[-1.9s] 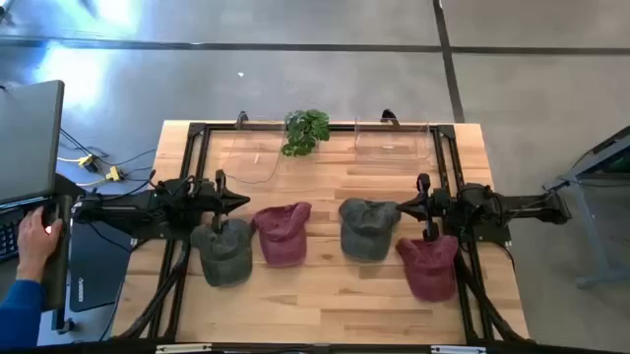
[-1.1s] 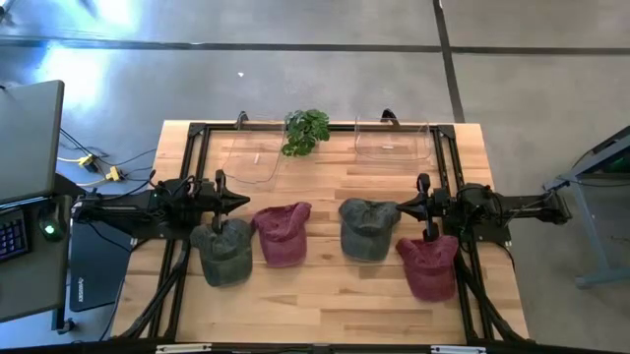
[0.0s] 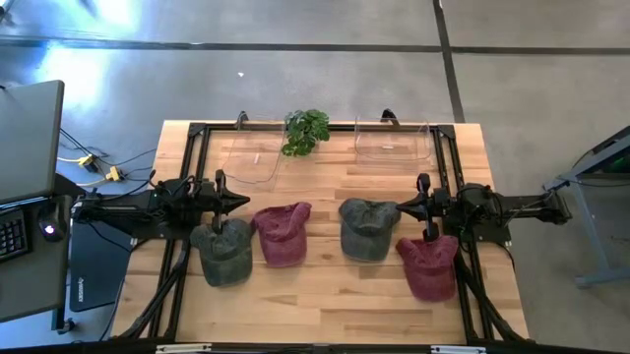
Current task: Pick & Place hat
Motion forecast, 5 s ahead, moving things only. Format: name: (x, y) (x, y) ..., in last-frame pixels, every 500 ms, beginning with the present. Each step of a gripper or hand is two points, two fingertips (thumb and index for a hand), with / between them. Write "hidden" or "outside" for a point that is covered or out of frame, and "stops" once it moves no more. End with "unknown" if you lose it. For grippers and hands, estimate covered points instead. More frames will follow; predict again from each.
dark grey baseball cap: (368, 228) (368, 228) (368, 228) (368, 228) (362, 234) (342, 254) (337, 209) (343, 225) (341, 227) (339, 230) (338, 232)
robot's left gripper: (250, 200)/(250, 200) (250, 200)/(250, 200) (250, 200)/(250, 200) (250, 200)/(250, 200) (250, 200)/(250, 200) (250, 200)/(250, 200) (250, 200)/(250, 200) (243, 206)/(243, 206) (279, 199)/(279, 199) (324, 200)/(316, 217) (338, 215)/(327, 230)
robot's right gripper: (396, 206)/(396, 206) (401, 202)/(401, 202) (371, 213)/(372, 208) (381, 200)/(392, 193) (378, 213)/(387, 208) (357, 227)/(357, 227) (352, 208)/(352, 207) (347, 218)/(347, 217) (342, 216)/(342, 216) (342, 219)/(342, 219) (345, 230)/(345, 230)

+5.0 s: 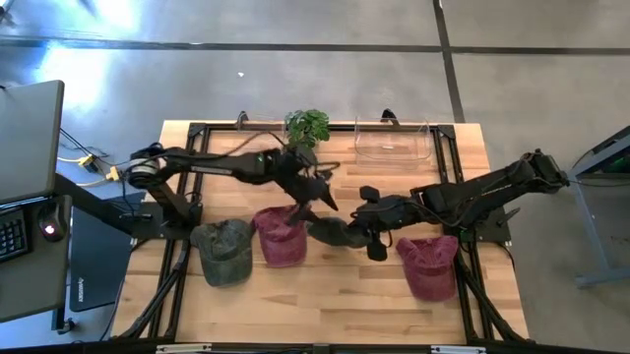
dark grey baseball cap: (338, 232) (337, 235) (337, 239) (337, 242) (343, 248) (349, 232) (376, 163) (411, 116) (411, 128) stops
robot's left gripper: (338, 215)/(327, 230) (338, 246)/(332, 253) (332, 249)/(331, 250) (339, 245)/(338, 245) (340, 243)/(340, 243) (319, 212)/(317, 217) (307, 188)/(308, 194) (307, 190)/(308, 195) (304, 190)/(305, 195) stops
robot's right gripper: (345, 230)/(345, 230) (346, 232)/(346, 232) (362, 256)/(358, 247) (350, 250)/(346, 234) (348, 248)/(346, 241) (345, 223)/(345, 223) (379, 148)/(379, 148) (418, 107)/(418, 107) (424, 112)/(424, 112) (422, 111)/(422, 111) (409, 102)/(409, 102)

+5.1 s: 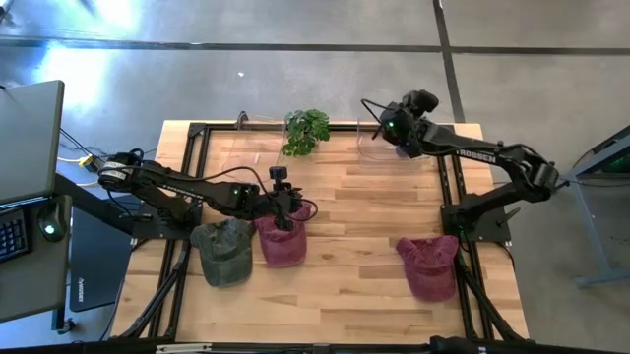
dark grey baseball cap: (409, 126) (408, 130) (412, 129) (426, 130) (426, 132) stops
clear plastic bin: (395, 141) (395, 141) (399, 142) (406, 142) stops
robot's left gripper: (302, 189)/(302, 194) (302, 189)/(303, 194) (303, 188)/(304, 194) (304, 188)/(304, 194) (305, 190)/(306, 195) (305, 190)/(306, 195) (305, 190)/(306, 195) (305, 190)/(305, 195) (304, 190)/(305, 195) (293, 196)/(293, 201) (269, 236)/(270, 241)
robot's right gripper: (407, 105)/(407, 105) (405, 118)/(406, 118) (412, 115)/(412, 114) (430, 118)/(435, 107) (397, 131)/(403, 126) (426, 145)/(427, 144) (426, 142)/(427, 142) (435, 153)/(435, 153) (436, 151)/(436, 150) (374, 186)/(374, 186) (328, 215)/(329, 209)

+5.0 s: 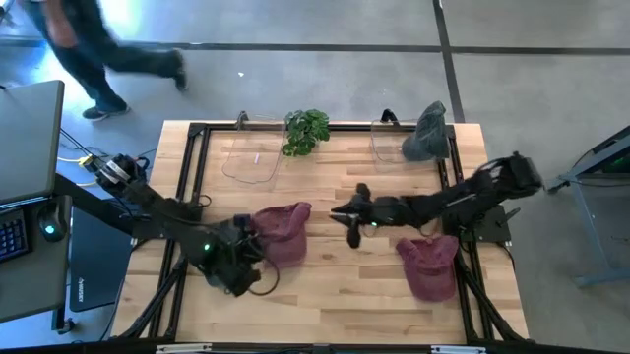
maroon baseball cap: (282, 233) (282, 233) (279, 245) (291, 252) (309, 281) (309, 276) (309, 275) (310, 282) (305, 284) (300, 246) (303, 254)
robot's left gripper: (269, 236)/(270, 241) (263, 249)/(264, 254) (269, 255)/(270, 261) (287, 250)/(287, 257) (295, 267)/(294, 274) (305, 257)/(303, 273) (309, 246)/(310, 258) (310, 267)/(310, 269) (291, 297)/(290, 298) (301, 238)/(301, 239) (309, 229)/(308, 233)
robot's right gripper: (328, 215)/(329, 209) (300, 203)/(306, 195) (299, 231)/(299, 231) (309, 248)/(309, 247) (316, 266)/(316, 265) (316, 261)/(315, 260) (316, 261)/(315, 259) (318, 265)/(317, 263) (329, 240)/(329, 229) (335, 256)/(337, 243) (336, 261)/(336, 248)

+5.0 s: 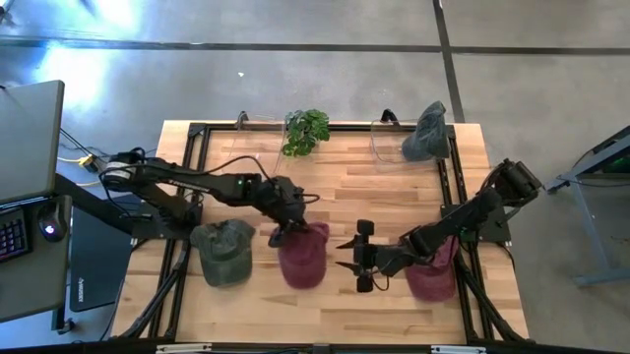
maroon baseball cap: (303, 254) (304, 247) (303, 246) (302, 247) (302, 251) (305, 259) (312, 257) (317, 264) (314, 264) stops
robot's left gripper: (309, 229)/(308, 233) (291, 205)/(291, 217) (285, 261)/(285, 269) (284, 270)/(284, 278) (287, 271)/(287, 278) (291, 265)/(292, 272) (289, 256)/(290, 262) (262, 247)/(265, 253) (266, 236)/(270, 249) (300, 237)/(301, 260) (312, 249)/(310, 269)
robot's right gripper: (336, 261)/(336, 248) (322, 237)/(325, 221) (319, 233)/(322, 217) (305, 216)/(310, 203) (301, 232)/(303, 224) (299, 237)/(298, 236) (312, 262)/(311, 261) (313, 259)/(312, 258) (305, 252)/(304, 250) (308, 258)/(306, 255) (306, 258)/(305, 255)

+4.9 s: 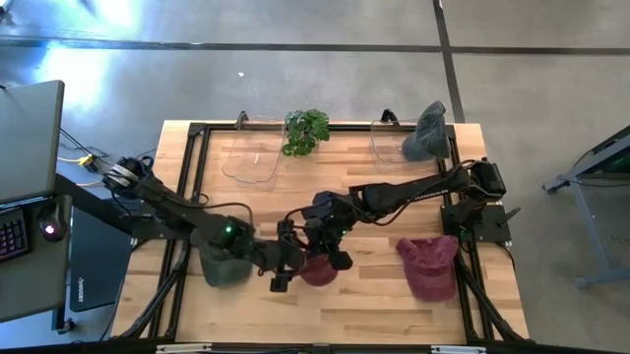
maroon baseball cap: (312, 264) (309, 265) (294, 223) (280, 182) (270, 153) (268, 141) (268, 135) (269, 133) stops
hand on the left: outside outside outside outside outside outside outside (250, 341)/(228, 333) (243, 322)/(220, 324) (222, 329)/(204, 334) (204, 346)/(196, 341)
robot's left gripper: (310, 248)/(308, 270) (311, 261)/(310, 265) (296, 253)/(296, 254) (285, 184)/(285, 184) (265, 135)/(265, 135) (271, 126)/(271, 126) (273, 123)/(273, 123) (275, 121)/(275, 121) (270, 111)/(264, 115) (267, 105)/(262, 115) (257, 109)/(256, 118)
robot's right gripper: (306, 258)/(305, 256) (304, 258)/(303, 254) (332, 234)/(331, 222) (353, 270)/(351, 259) (355, 266)/(354, 256) (356, 270)/(354, 259) (357, 272)/(355, 261) (357, 269)/(355, 258) (353, 262)/(352, 251) stops

